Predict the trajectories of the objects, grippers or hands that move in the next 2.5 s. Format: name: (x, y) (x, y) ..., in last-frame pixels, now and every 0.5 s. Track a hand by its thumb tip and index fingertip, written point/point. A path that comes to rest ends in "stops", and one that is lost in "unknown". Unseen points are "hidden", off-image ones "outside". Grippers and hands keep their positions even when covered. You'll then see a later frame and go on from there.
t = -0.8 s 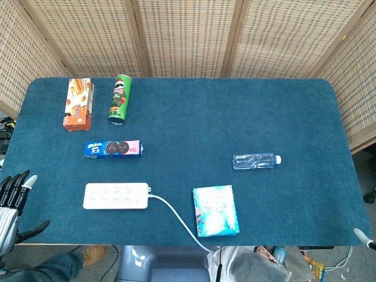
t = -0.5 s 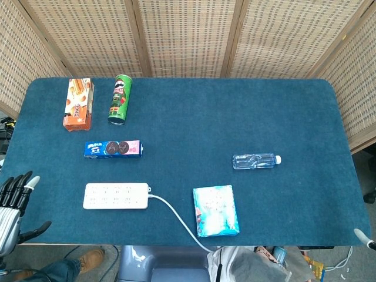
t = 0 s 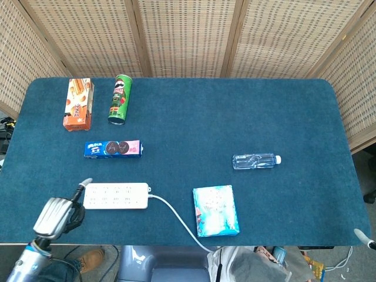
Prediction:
left robot hand: (82, 208)/(92, 179) (115, 206)/(128, 190) (123, 206)/(136, 193) (125, 207)/(137, 194) (124, 207)/(137, 194) (82, 189)/(94, 160)

